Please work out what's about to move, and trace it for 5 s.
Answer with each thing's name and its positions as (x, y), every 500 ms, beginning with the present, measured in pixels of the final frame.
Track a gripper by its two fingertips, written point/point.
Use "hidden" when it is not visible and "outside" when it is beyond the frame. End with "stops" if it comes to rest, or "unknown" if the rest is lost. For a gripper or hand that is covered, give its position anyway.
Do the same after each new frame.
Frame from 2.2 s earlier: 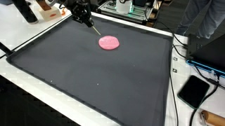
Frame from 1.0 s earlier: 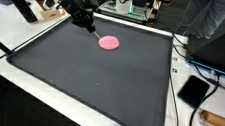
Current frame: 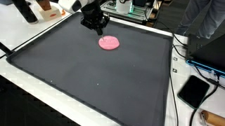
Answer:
thin wooden stick: (102, 37) (104, 38) (106, 40) (109, 40) (112, 41) (114, 40) (116, 40) (116, 40) (114, 39) (112, 35) (114, 29)
gripper: (99, 33)/(101, 33) (102, 34)/(104, 34) (105, 36)/(107, 36) (109, 36)/(111, 36) (113, 37)/(115, 38) (116, 37)/(118, 38) (118, 37)/(120, 38) (119, 37)/(120, 38) (117, 35)/(118, 36) (114, 31)/(116, 32) (115, 25)/(117, 25)

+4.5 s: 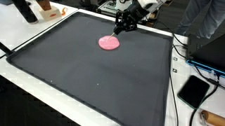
thin wooden stick: (112, 35) (114, 30) (116, 23) (116, 18) (117, 16) (118, 19) (117, 26) (114, 33) (112, 39) (112, 41) (112, 41)
gripper: (114, 32)/(116, 33) (115, 25)/(117, 26) (116, 17)/(118, 17) (116, 7)/(118, 7) (116, 6)/(118, 7) (116, 12)/(119, 12) (117, 22)/(119, 21) (114, 29)/(116, 29) (111, 36)/(113, 35) (111, 38)/(113, 38) (111, 38)/(113, 38)

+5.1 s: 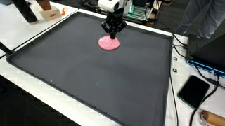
thin wooden stick: (112, 41) (111, 39) (111, 32) (111, 25) (111, 24) (110, 26) (108, 28) (107, 31) (106, 33) (107, 35) (107, 37)
gripper: (111, 38)/(113, 38) (111, 34)/(113, 34) (110, 24)/(112, 24) (110, 17)/(112, 17) (110, 17)/(112, 18) (107, 20)/(109, 19) (104, 24)/(105, 23) (102, 28)/(104, 27) (102, 31)/(104, 30) (104, 33)/(105, 32) (103, 34)/(104, 33)

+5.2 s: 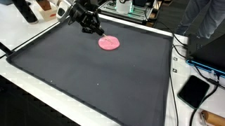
thin wooden stick: (107, 37) (106, 40) (105, 43) (107, 43) (111, 41) (112, 40) (112, 40) (111, 40) (111, 41) (114, 40) (114, 33)
gripper: (102, 35)/(104, 33) (101, 37)/(102, 36) (100, 40)/(101, 39) (104, 40)/(106, 39) (108, 37)/(110, 36) (109, 36)/(112, 35) (109, 36)/(112, 35) (109, 36)/(111, 35) (110, 36)/(112, 36) (114, 34)/(117, 35) (116, 28)/(118, 29)

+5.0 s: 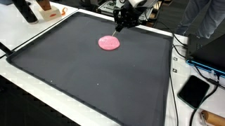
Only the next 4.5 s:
thin wooden stick: (114, 33) (115, 32) (115, 33) (115, 33) (113, 35) (113, 37) (113, 36) (113, 31) (115, 25) (116, 21)
gripper: (116, 28)/(118, 29) (117, 28)/(119, 29) (117, 30)/(119, 31) (116, 31)/(118, 32) (115, 32)/(116, 33) (114, 34)/(116, 34) (113, 31)/(116, 32) (112, 26)/(115, 26) (113, 18)/(115, 18) (114, 13)/(117, 13)

